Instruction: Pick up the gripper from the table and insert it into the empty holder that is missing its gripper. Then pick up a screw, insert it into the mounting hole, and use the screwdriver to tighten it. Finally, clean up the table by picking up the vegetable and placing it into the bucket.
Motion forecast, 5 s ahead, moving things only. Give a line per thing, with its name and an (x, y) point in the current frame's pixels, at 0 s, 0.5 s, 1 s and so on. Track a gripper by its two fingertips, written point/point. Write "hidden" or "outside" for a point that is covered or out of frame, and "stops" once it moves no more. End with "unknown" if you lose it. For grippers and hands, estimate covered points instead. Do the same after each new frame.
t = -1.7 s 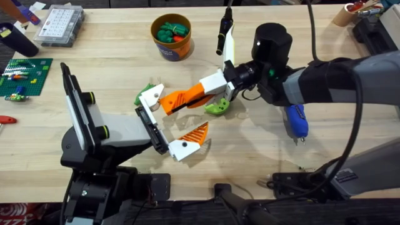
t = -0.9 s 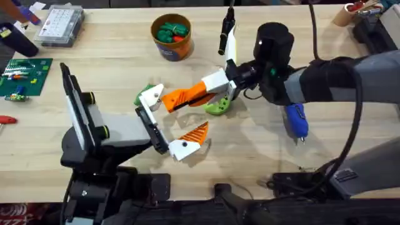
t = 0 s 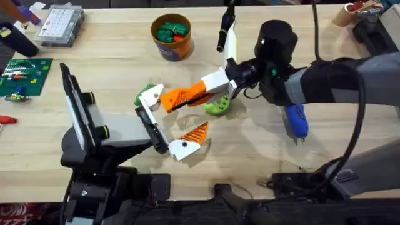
orange ribbed gripper finger: (174, 99) (173, 101) (172, 102) (171, 103) (170, 102) (170, 100) (169, 99) (169, 97) (169, 96) stops
robot's right gripper: (187, 99)/(187, 99) (187, 100)/(187, 100) (184, 102)/(184, 102) (183, 102)/(183, 102) (181, 100)/(181, 100) (180, 98)/(180, 98) (179, 97)/(179, 97) (179, 95)/(179, 95) (178, 95)/(178, 95) (176, 93)/(176, 93) (175, 93)/(175, 93)

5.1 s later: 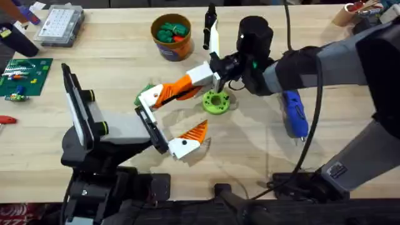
robot's right gripper: (175, 93)/(175, 93) (172, 96)/(172, 96) (173, 92)/(173, 92) (172, 92)/(172, 92) (170, 92)/(170, 92) (171, 93)/(171, 93) (171, 93)/(171, 93) (169, 93)/(169, 93) (169, 93)/(169, 93) (167, 90)/(170, 96) (163, 84)/(171, 99)

